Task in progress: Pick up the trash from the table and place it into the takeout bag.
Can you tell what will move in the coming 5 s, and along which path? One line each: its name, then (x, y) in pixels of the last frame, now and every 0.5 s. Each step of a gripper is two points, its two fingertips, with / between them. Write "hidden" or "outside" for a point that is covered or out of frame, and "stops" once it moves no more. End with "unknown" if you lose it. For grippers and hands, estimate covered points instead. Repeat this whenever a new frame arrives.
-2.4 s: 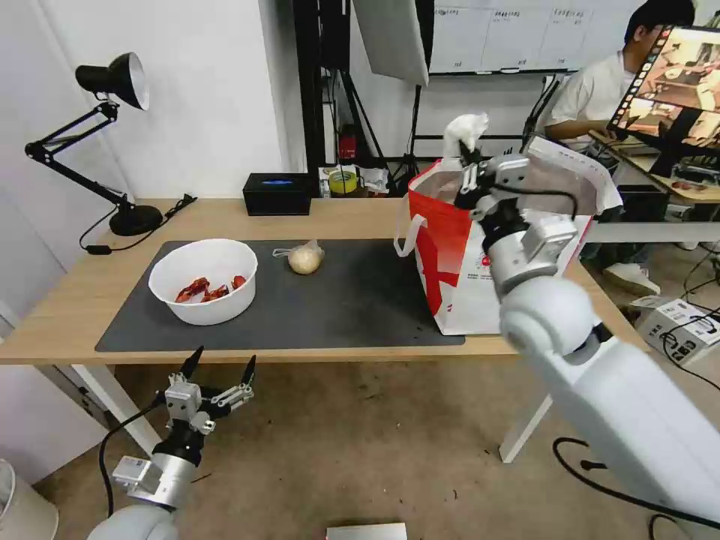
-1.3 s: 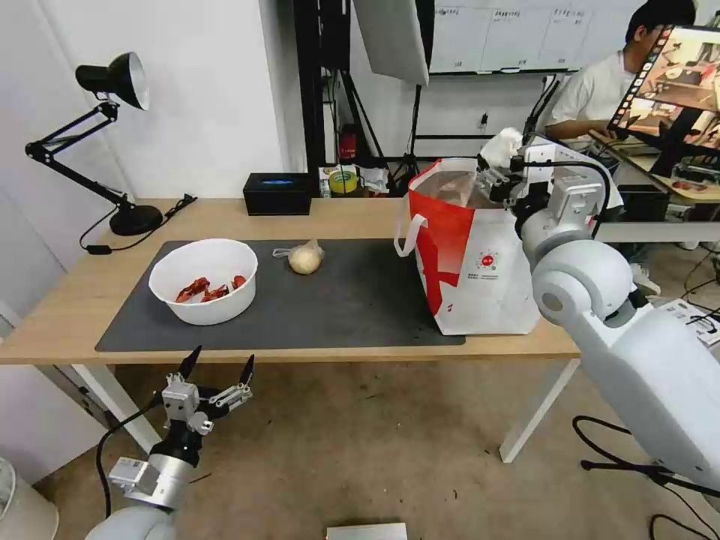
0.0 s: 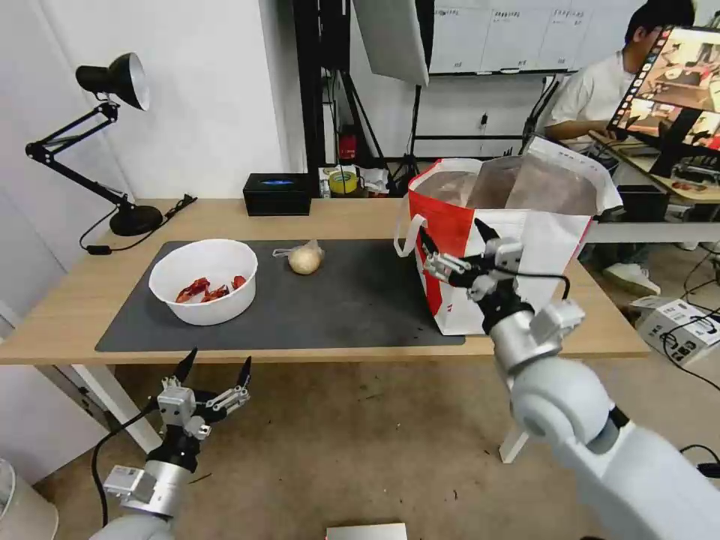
robot's right gripper: (477, 223)/(422, 231) (480, 287)/(429, 296) (478, 330)/(429, 336) (466, 341)/(418, 346) (430, 318)/(384, 327) (400, 287)/(354, 298) (388, 253)/(345, 261) (371, 236)/(330, 242) (358, 241)/(319, 249) (346, 239)/(308, 250) (337, 238)/(300, 250)

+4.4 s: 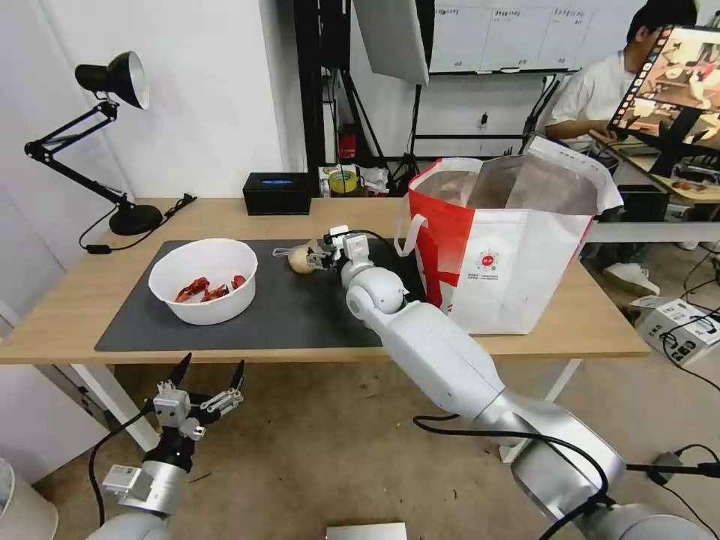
round beige food in plastic wrap: (304, 259) (304, 259) (304, 259) (304, 259) (304, 258) (304, 258) (306, 254) (306, 252) (309, 242) (333, 231) (401, 183)
robot's right gripper: (351, 240)/(312, 249) (338, 239)/(301, 251) (336, 241)/(300, 254) (330, 244)/(295, 258) (325, 249)/(291, 264) (324, 253)/(291, 268) (320, 257)/(300, 265) (313, 261)/(310, 262) (314, 244)/(313, 244) (335, 240)/(333, 240) (392, 200)/(390, 200)

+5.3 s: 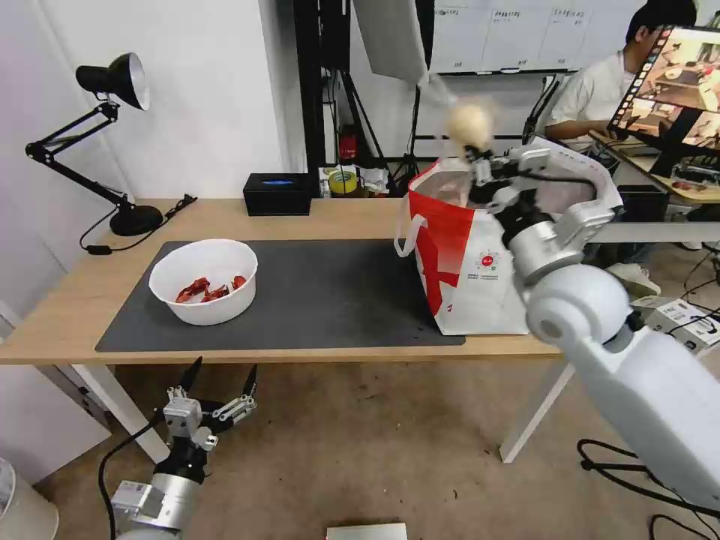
round beige food in plastic wrap: (470, 126) (501, 156) (502, 173) hidden hidden hidden hidden hidden hidden hidden hidden
robot's left gripper: (201, 360)/(255, 366) (203, 358)/(257, 365) (206, 356)/(260, 363) (204, 354)/(257, 360) (197, 347)/(250, 353) (195, 345)/(249, 350) (196, 349)/(249, 354) (195, 353)/(249, 357) (193, 351)/(246, 355) (152, 304)/(207, 303) (123, 277)/(173, 268)
robot's right gripper: (465, 141)/(463, 142) (501, 166)/(492, 167) (517, 176)/(479, 181) (517, 177)/(462, 185) (493, 187)/(439, 191) (491, 254)/(435, 264) (488, 310)/(436, 316) (477, 341)/(427, 347) (472, 350)/(423, 355) stops

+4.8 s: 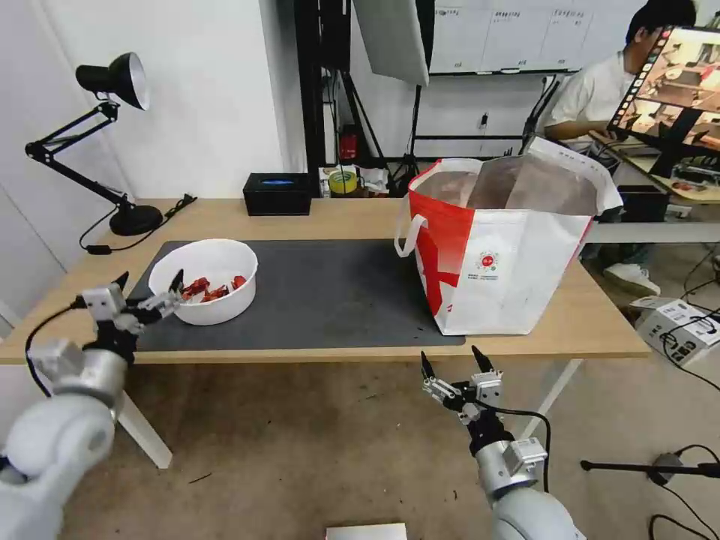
white bowl with crayfish shells: (204, 281) (204, 281) (204, 281) (204, 281) (205, 281) (206, 281) (214, 282) (251, 245) (307, 189) (371, 143) (450, 126)
robot's left gripper: (127, 274)/(181, 270) (133, 279)/(178, 266) (133, 292)/(178, 279) (146, 299)/(189, 283) (147, 300)/(186, 284) (164, 292)/(181, 285) (174, 284)/(174, 284) (207, 247)/(207, 247) (259, 186)/(259, 186) (312, 128)/(313, 128) (402, 120)/(402, 120)

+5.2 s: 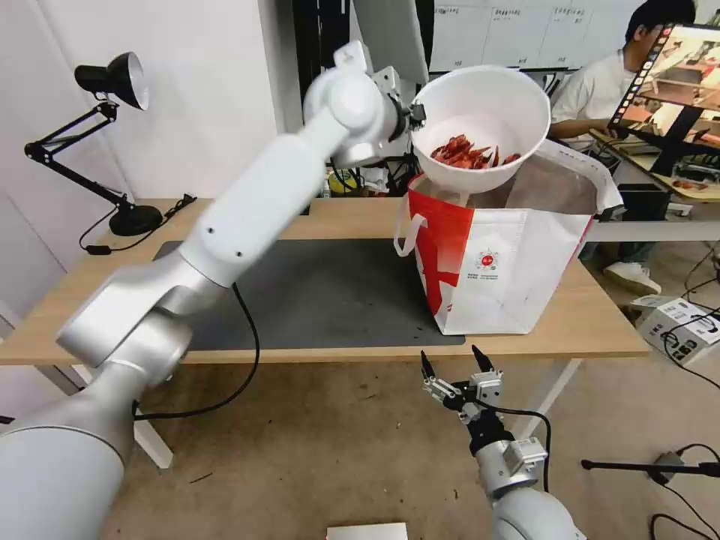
white bowl with crayfish shells: (480, 128) (474, 139) (496, 169) hidden hidden hidden hidden hidden hidden hidden hidden
robot's left gripper: (419, 123)/(419, 123) (419, 125)/(420, 125) (444, 151)/(445, 151) (436, 175)/(463, 177) (377, 146)/(426, 146) (288, 170)/(334, 175) (231, 223)/(279, 229) (170, 279)/(223, 280) (132, 336)/(190, 332) (131, 372)/(189, 368) (132, 373)/(190, 368)

